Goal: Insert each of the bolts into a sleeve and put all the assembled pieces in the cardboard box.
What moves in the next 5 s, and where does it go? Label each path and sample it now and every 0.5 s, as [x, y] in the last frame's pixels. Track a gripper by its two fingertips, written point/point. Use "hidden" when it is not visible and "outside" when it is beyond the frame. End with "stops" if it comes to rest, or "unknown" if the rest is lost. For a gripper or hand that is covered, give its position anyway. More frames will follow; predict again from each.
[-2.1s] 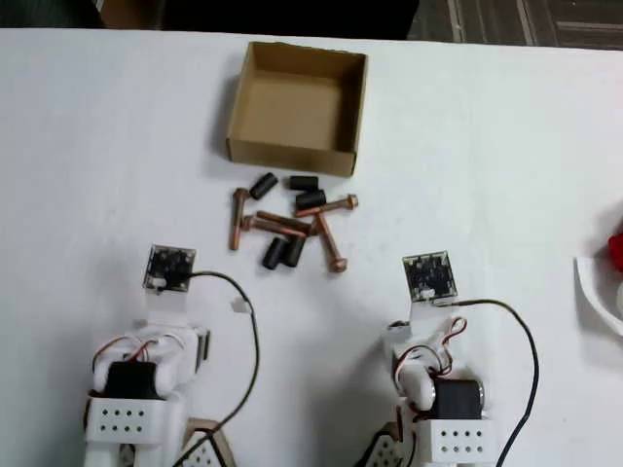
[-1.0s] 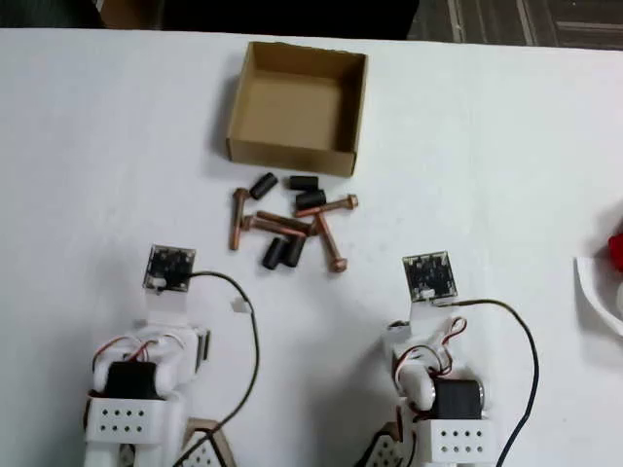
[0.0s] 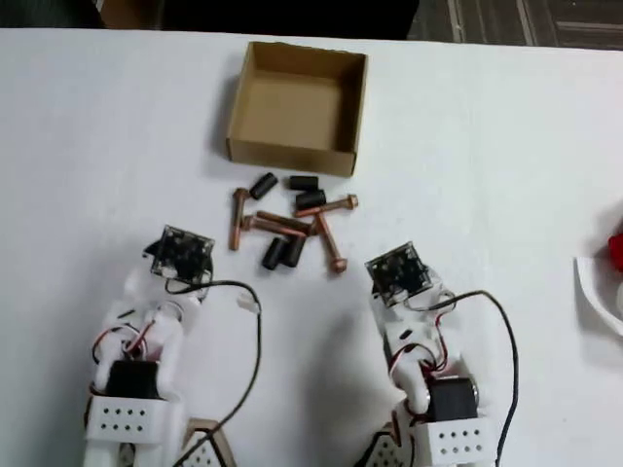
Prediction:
left gripper: [156, 243]/[206, 260] [142, 235]/[185, 244] [127, 226]/[164, 228] [111, 225]/[146, 223] [107, 226]/[142, 223] [107, 226]/[142, 223] [130, 215]/[163, 213] [167, 210]/[199, 210] [207, 206]/[237, 208] [221, 199]/[251, 202] [224, 204]/[251, 207]
right gripper: [376, 276]/[409, 263] [336, 261]/[366, 249] [295, 246]/[323, 234] [276, 250]/[303, 241] [280, 253]/[305, 247] [288, 249]/[310, 246] [299, 228]/[318, 222] [348, 234]/[368, 229] [407, 247]/[427, 245] stops

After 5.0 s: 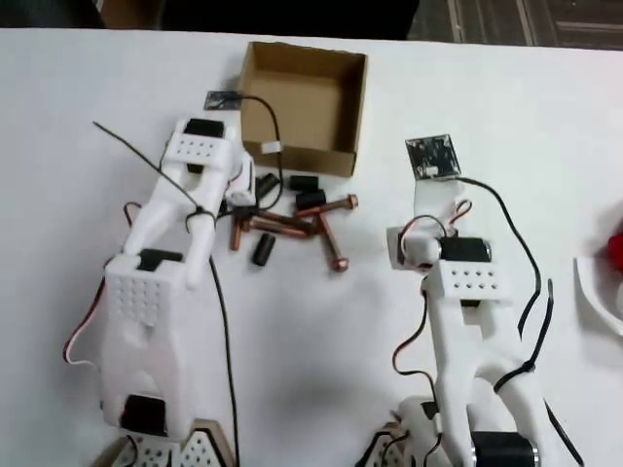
black sleeve: hidden hidden hidden [392, 236] [386, 226] [375, 209] [364, 192] hidden hidden hidden hidden
copper bolt: [237, 218] [239, 218] [240, 214] [240, 197] [260, 174] [292, 148] [324, 123] [348, 134] [371, 146] [363, 173] [363, 181]
left gripper: [224, 204]/[251, 207] [231, 203]/[250, 206] [236, 198]/[249, 200] [234, 178]/[249, 180] [253, 158]/[270, 161] [285, 137]/[304, 142] [317, 117]/[338, 123] [340, 128]/[359, 134] [362, 139]/[381, 145] [353, 168]/[373, 175] [352, 171]/[383, 185]
right gripper: [409, 246]/[429, 244] [409, 246]/[429, 244] [405, 245]/[426, 242] [388, 237]/[408, 233] [375, 224]/[395, 218] [364, 206]/[385, 201] [353, 188]/[376, 183] stops

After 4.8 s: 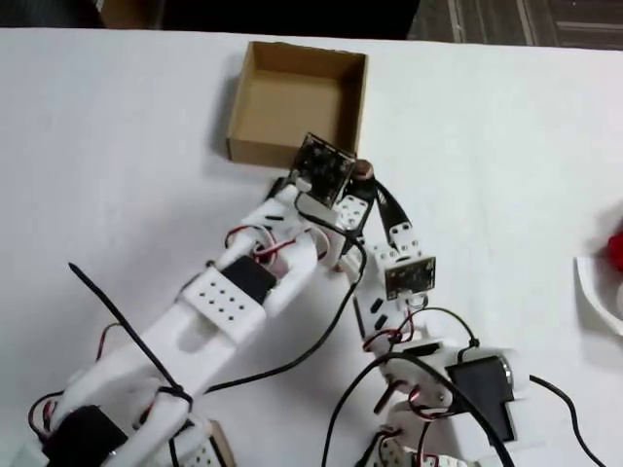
black sleeve: hidden [367, 192] [369, 177] [362, 131] hidden hidden hidden hidden hidden hidden hidden
copper bolt: [361, 177] [367, 187] [370, 172] [363, 126] hidden hidden [335, 124] [335, 125] [335, 125] hidden hidden
left gripper: [351, 172]/[371, 179] [352, 169]/[401, 195] [258, 82]/[311, 95] [164, 174]/[211, 172] [166, 191]/[212, 190] [168, 204]/[213, 204] stops
right gripper: [352, 187]/[375, 182] [356, 187]/[379, 182] [358, 171]/[383, 167] [352, 127]/[375, 124] [343, 120]/[365, 117] [334, 116]/[355, 113] [327, 120]/[349, 118] [326, 126]/[351, 124] [325, 126]/[352, 124] [326, 118]/[357, 116] [343, 121]/[374, 120]

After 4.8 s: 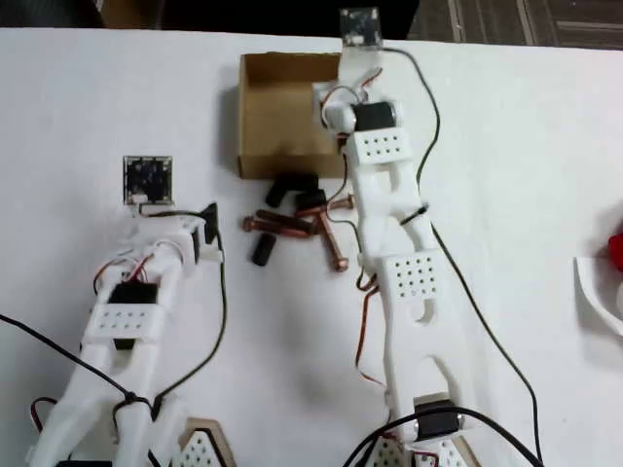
left gripper: [169, 204]/[215, 204] [169, 204]/[215, 204] [169, 204]/[215, 204] [169, 204]/[215, 204] [166, 204]/[212, 204] [159, 203]/[204, 200] [127, 203]/[171, 193] [82, 204]/[125, 185] stops
right gripper: [327, 114]/[360, 112] [367, 132]/[395, 131] [382, 144]/[408, 144] [373, 146]/[398, 145] [385, 135]/[410, 134] [381, 125]/[407, 122] [326, 168]/[353, 162] [261, 232]/[288, 226] [245, 247]/[275, 244] [246, 250]/[275, 249] [252, 252]/[277, 251]

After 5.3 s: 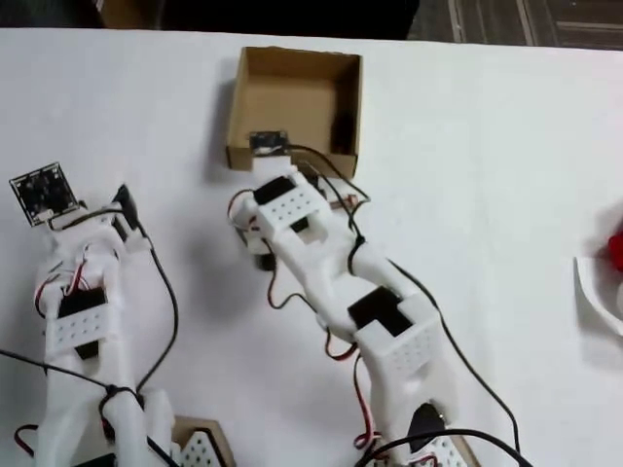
copper bolt: hidden [274, 228] [274, 228] [274, 228] [274, 228] [274, 228] [274, 228] [274, 228] [274, 229] [267, 240] [254, 254]
left gripper: [81, 203]/[124, 185] [115, 199]/[159, 189] [174, 210]/[218, 209] [201, 225]/[242, 224] [216, 229]/[250, 220] [231, 234]/[257, 216] [239, 236]/[261, 213] [237, 234]/[260, 211] [242, 233]/[261, 212] [246, 234]/[261, 221] [245, 236]/[261, 234]
right gripper: [257, 253]/[278, 252] [277, 248]/[299, 246] [387, 232]/[408, 235] [415, 239]/[435, 244] [417, 239]/[438, 245] [420, 240]/[440, 246] [422, 240]/[442, 246] [422, 240]/[442, 246] [422, 240]/[442, 246] [426, 240]/[447, 246] [429, 240]/[450, 246]

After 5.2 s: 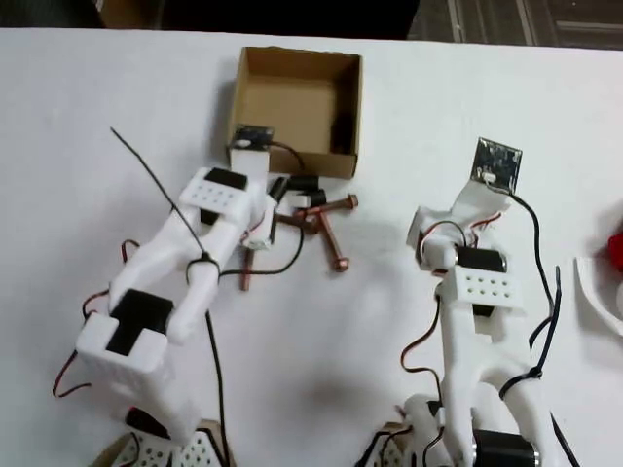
copper bolt: [249, 259] [251, 260] [250, 259] [249, 241] [257, 196] [265, 151] [285, 126] [325, 134] [342, 142] [348, 149] [346, 152]
left gripper: [244, 237]/[263, 240] [246, 240]/[266, 244] [247, 240]/[263, 243] [246, 223]/[261, 226] [251, 181]/[269, 185] [255, 139]/[277, 143] [275, 117]/[298, 122] [316, 124]/[338, 131] [334, 132]/[355, 139] [339, 139]/[361, 146] [336, 141]/[358, 148]
right gripper: [429, 240]/[450, 246] [429, 240]/[450, 246] [430, 240]/[450, 246] [418, 232]/[439, 236] [387, 212]/[408, 213] [356, 193]/[378, 190] [338, 181]/[361, 176] stops

